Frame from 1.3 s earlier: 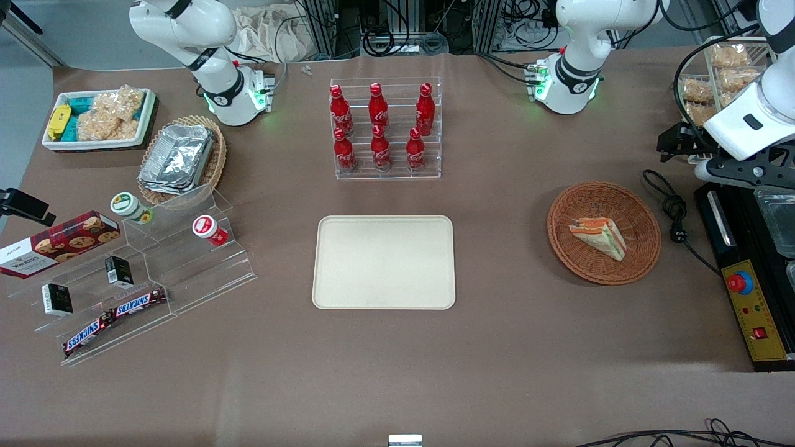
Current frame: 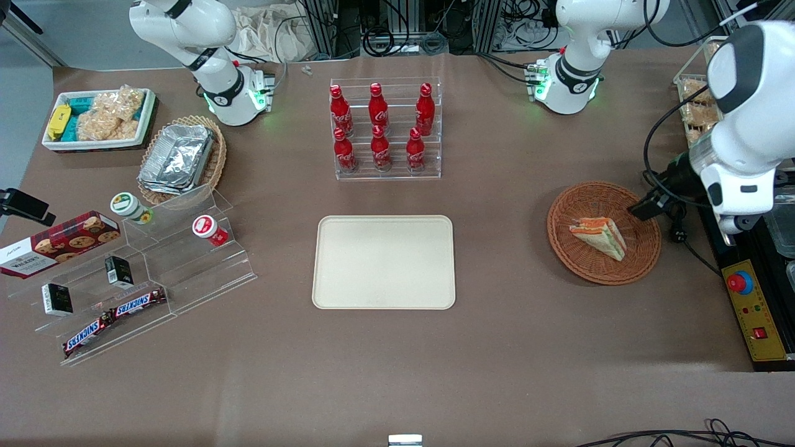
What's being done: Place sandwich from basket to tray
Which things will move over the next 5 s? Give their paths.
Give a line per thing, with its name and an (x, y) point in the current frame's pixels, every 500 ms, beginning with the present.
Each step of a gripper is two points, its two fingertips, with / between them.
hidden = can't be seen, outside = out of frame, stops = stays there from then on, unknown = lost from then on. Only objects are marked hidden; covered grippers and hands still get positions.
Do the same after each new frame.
wrapped triangular sandwich: (600, 236) (600, 236) (600, 236) (600, 236) (600, 236) (602, 235) (612, 234) (625, 226) (515, 225) (476, 241) (445, 259)
black robot gripper: (634, 215)/(630, 206) (623, 230)/(624, 215) (612, 246)/(617, 224) (607, 246)/(614, 226) (603, 242)/(611, 225) (603, 239)/(612, 224) (615, 238)/(623, 223) (628, 230)/(637, 215) (507, 223)/(525, 225) (467, 240)/(486, 242) (435, 259)/(455, 260)

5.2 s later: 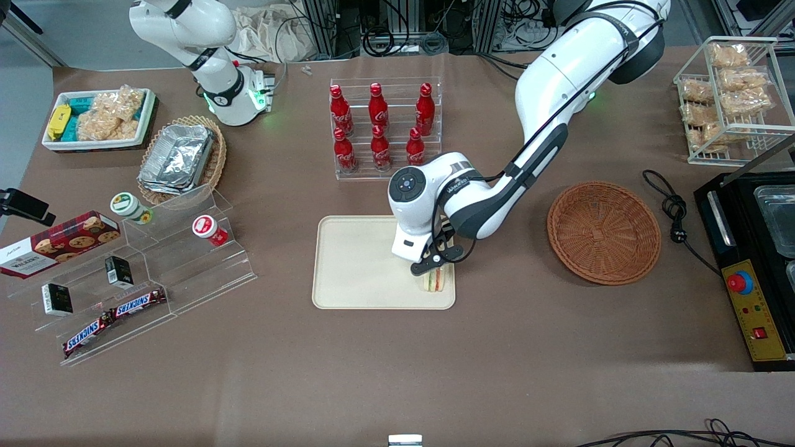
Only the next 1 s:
black robot gripper: (422, 267)/(442, 267) (436, 266)/(458, 265) (450, 265)/(473, 262)

